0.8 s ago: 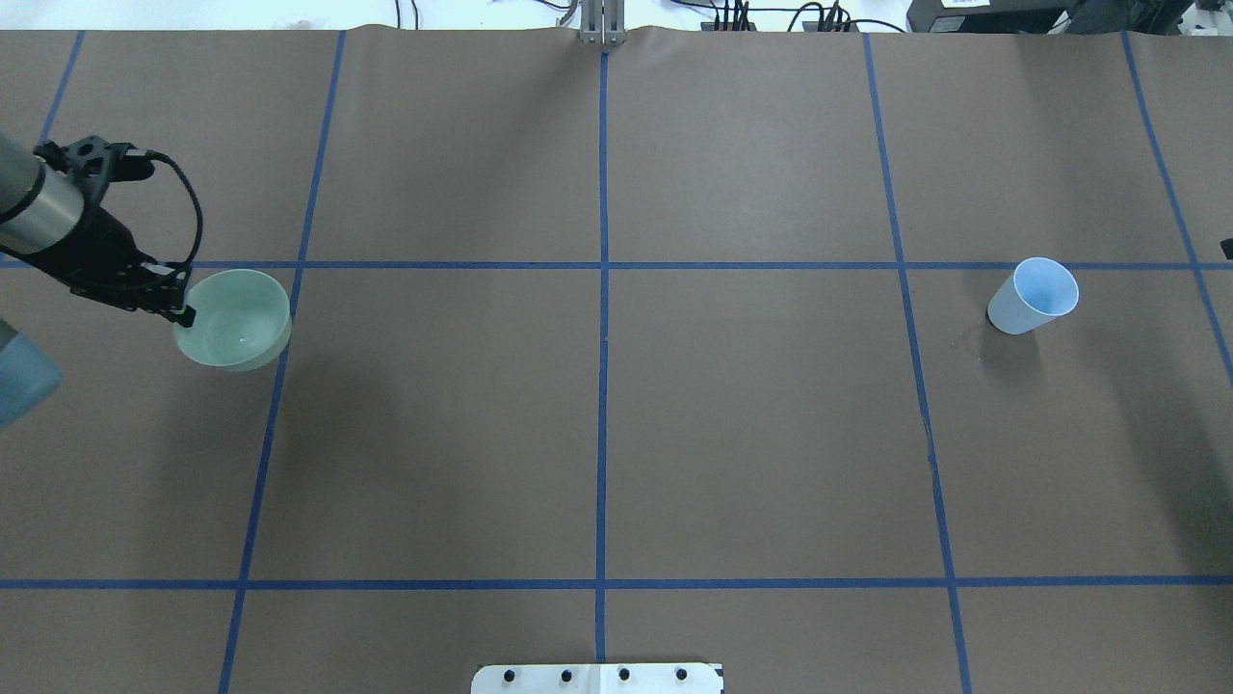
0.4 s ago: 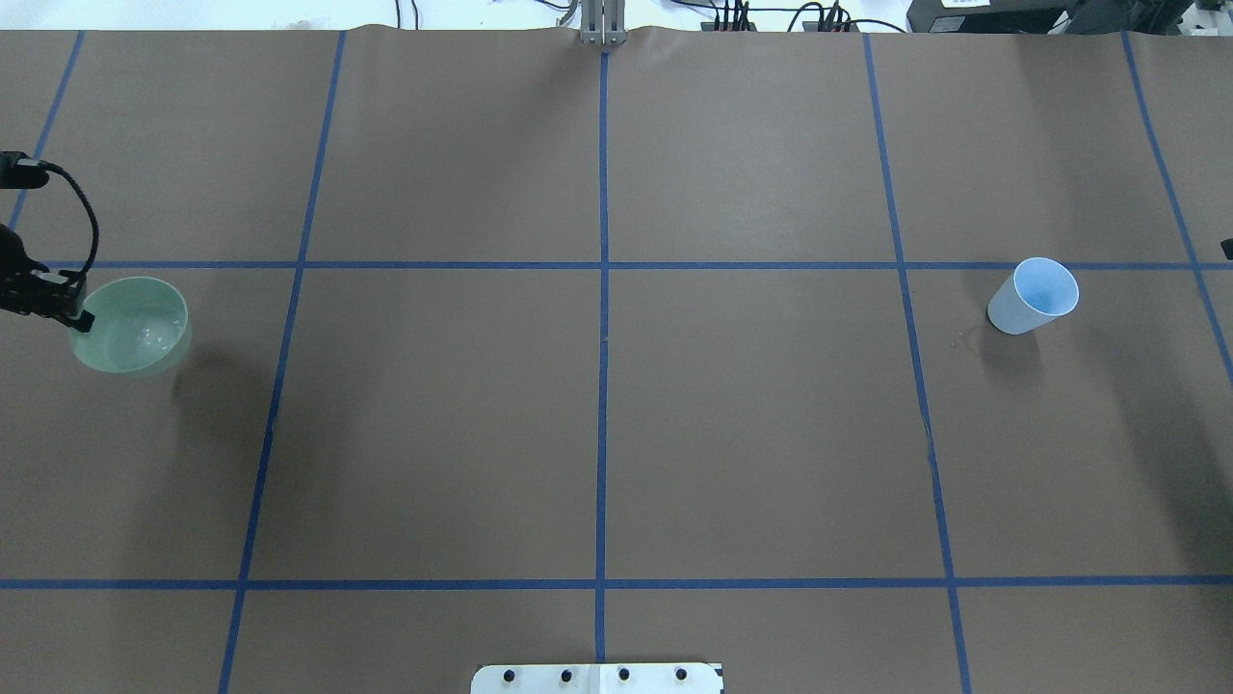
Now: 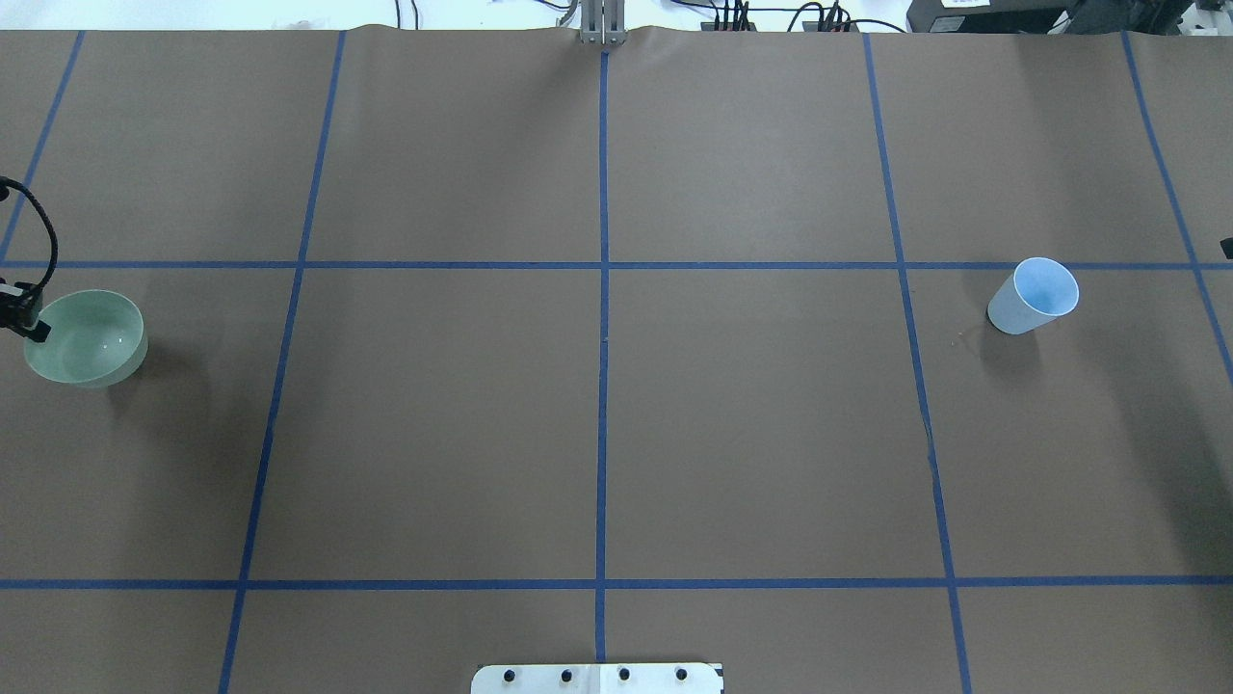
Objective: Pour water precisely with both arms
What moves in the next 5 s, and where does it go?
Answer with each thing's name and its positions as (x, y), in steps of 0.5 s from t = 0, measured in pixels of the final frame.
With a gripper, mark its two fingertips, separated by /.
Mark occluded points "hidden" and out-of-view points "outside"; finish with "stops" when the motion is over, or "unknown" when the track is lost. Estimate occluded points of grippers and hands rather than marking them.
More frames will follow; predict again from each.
robot's left gripper: (34, 338)/(36, 338) (28, 336)/(52, 338) outside/(41, 301) outside outside outside outside outside outside outside outside
robot's right gripper: (1226, 249)/outside (1227, 248)/outside (1226, 241)/outside outside outside outside outside outside outside outside outside

